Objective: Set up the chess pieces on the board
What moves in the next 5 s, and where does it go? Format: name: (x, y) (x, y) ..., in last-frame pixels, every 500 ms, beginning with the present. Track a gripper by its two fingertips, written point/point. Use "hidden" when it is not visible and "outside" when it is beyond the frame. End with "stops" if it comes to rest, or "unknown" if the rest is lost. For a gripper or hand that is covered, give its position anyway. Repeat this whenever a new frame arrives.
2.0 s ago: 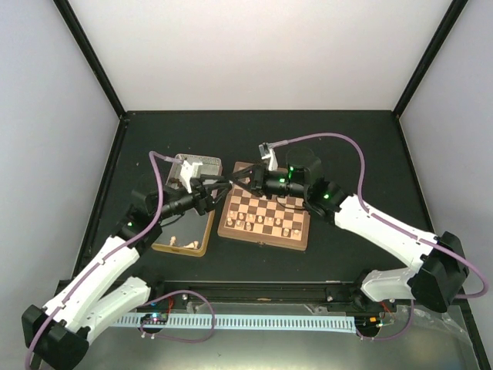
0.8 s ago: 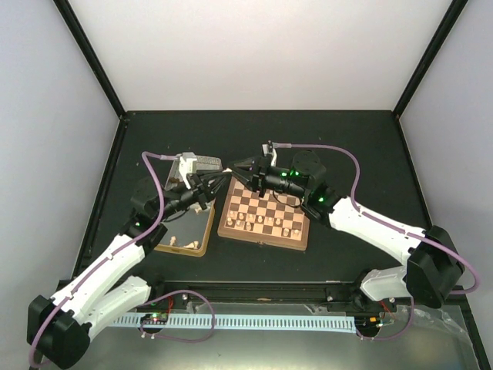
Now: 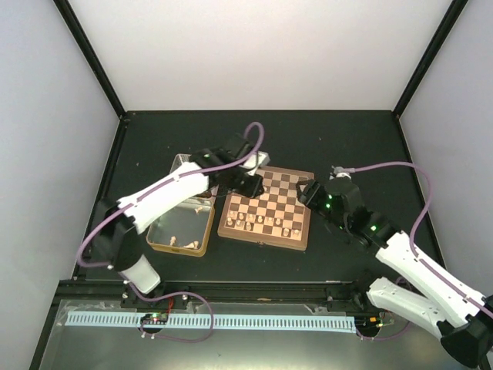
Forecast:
left gripper: (262, 189)/(259, 193) (290, 213)/(286, 216) (291, 220)/(287, 222) (291, 221)/(286, 223) (291, 222)/(286, 223) (292, 222)/(287, 224) (293, 219)/(287, 221) (276, 205)/(271, 208) (210, 203)/(208, 210) (208, 203)/(206, 210) (206, 207)/(203, 213)
right gripper: (297, 183)/(299, 197) (347, 205)/(342, 222) (346, 208)/(341, 224) (345, 208)/(340, 223) (344, 207)/(339, 223) (344, 207)/(339, 223) (343, 207)/(339, 223) (341, 206)/(336, 222) (330, 201)/(325, 217) (323, 194)/(318, 210) (320, 192)/(315, 207)

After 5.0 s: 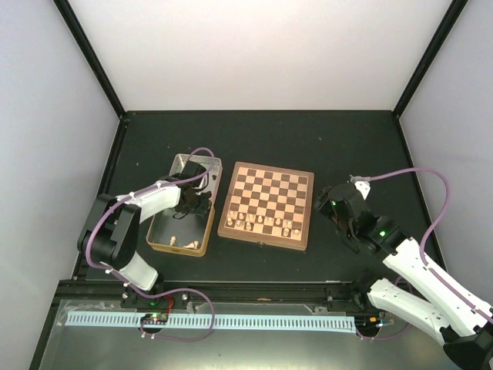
light wooden pawn: hidden hidden (208, 203) (222, 183) (244, 190) (249, 196) (250, 201) (251, 201) (253, 200) (259, 195) hidden
left gripper: (206, 207)/(203, 213) (206, 208)/(203, 212) (207, 201)/(206, 206) (222, 182)/(221, 187) (244, 189)/(244, 195) (249, 196)/(249, 201) (251, 201)/(251, 205) (252, 201)/(252, 206) (251, 199)/(252, 205) (244, 189)/(250, 202) (221, 187)/(216, 202)
right gripper: (320, 192)/(315, 207) (320, 191)/(314, 207) (306, 189)/(305, 202) (278, 189)/(279, 194) (258, 187)/(259, 191) (253, 190)/(254, 193) (251, 192)/(252, 196) (250, 194)/(251, 198) (251, 195)/(252, 199) (263, 195)/(264, 199) (296, 212)/(296, 218)

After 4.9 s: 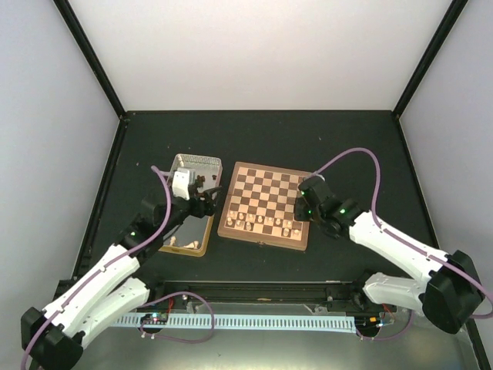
left gripper: (221, 187)/(216, 202) (220, 187)/(216, 201) (220, 187)/(216, 200) (216, 190)/(213, 203) (207, 205)/(206, 217) (199, 220)/(198, 230) (197, 237)/(193, 244) (193, 246)/(182, 251) (192, 243)/(183, 247) (192, 230)/(184, 236) (190, 208)/(178, 217)
right gripper: (296, 210)/(296, 217) (294, 221)/(296, 225) (293, 223)/(297, 227) (293, 224)/(297, 230) (295, 217)/(297, 225) (296, 209)/(297, 219) (298, 204)/(302, 218) (305, 200)/(306, 216) (304, 183)/(304, 196) (300, 170)/(299, 181) (294, 170)/(293, 181)

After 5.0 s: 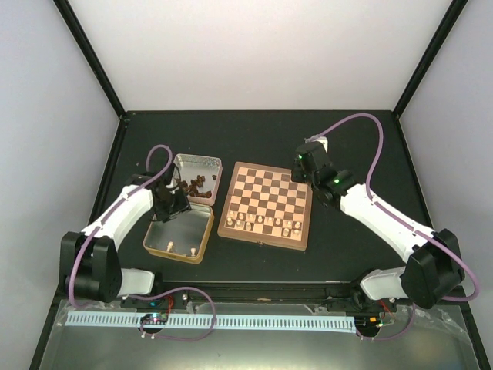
tall light wooden chess piece: (193, 252) (187, 249) (156, 233) (147, 223) (156, 218) (165, 208) (167, 207) stops
gold metal tin: (179, 232) (177, 231) (167, 227) (166, 225) (174, 224) (180, 217) stops
pink metal tin with dark chess pieces: (193, 178) (194, 178) (197, 175) (199, 173) stops
left gripper: (190, 207)/(177, 216) (188, 196)/(176, 208) (187, 199)/(176, 210) (193, 204)/(184, 214) (204, 212)/(200, 219) (212, 208)/(208, 216) (203, 195)/(200, 204) (188, 196)/(177, 205) (179, 202)/(169, 209) (176, 204)/(167, 211) (175, 205)/(168, 211)

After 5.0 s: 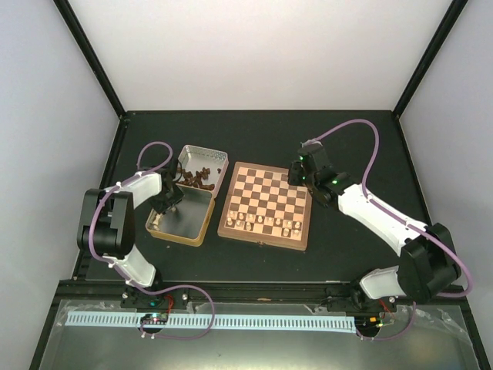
tall light wooden chess piece: (169, 208) (169, 207) (183, 204) (218, 184) (234, 178) (238, 170) (237, 158) stops
left gripper: (176, 205)/(168, 211) (173, 204)/(167, 209) (185, 201)/(182, 206) (219, 185)/(218, 190) (235, 179)/(234, 183) (241, 172)/(241, 176) (240, 159)/(241, 164) (241, 155)/(241, 161) (242, 157)/(243, 163) stops
right gripper: (290, 173)/(289, 184) (290, 173)/(289, 184) (278, 170)/(282, 182) (248, 164)/(250, 171) (239, 165)/(240, 170) (237, 161)/(239, 167) (237, 150)/(240, 158) (240, 150)/(242, 159) stops

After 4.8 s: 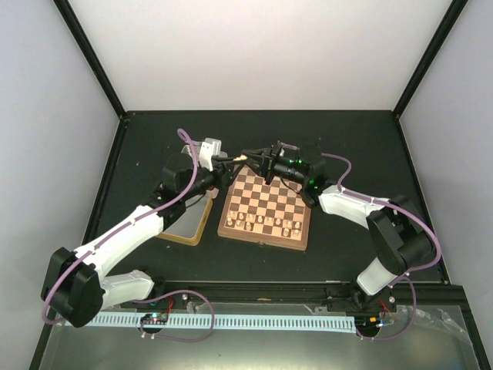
tall light wooden chess piece: (240, 158) (240, 162) (235, 183) hidden hidden hidden hidden (259, 226) stops
left gripper: (242, 160)/(243, 164) (240, 160)/(240, 165) (241, 182)/(239, 186) (252, 208)/(248, 212) (261, 230)/(257, 233) (261, 230)/(257, 233) (256, 225)/(250, 229) (216, 197)/(213, 204) (192, 203)/(182, 208) (168, 211)/(158, 215) (169, 214)/(159, 219)
right gripper: (243, 151)/(246, 160) (242, 154)/(244, 163) (272, 151)/(278, 169) (302, 160)/(303, 174) (327, 168)/(323, 179) (326, 168)/(323, 179) (325, 169)/(322, 180) (322, 169)/(319, 180) (317, 168)/(313, 179) stops

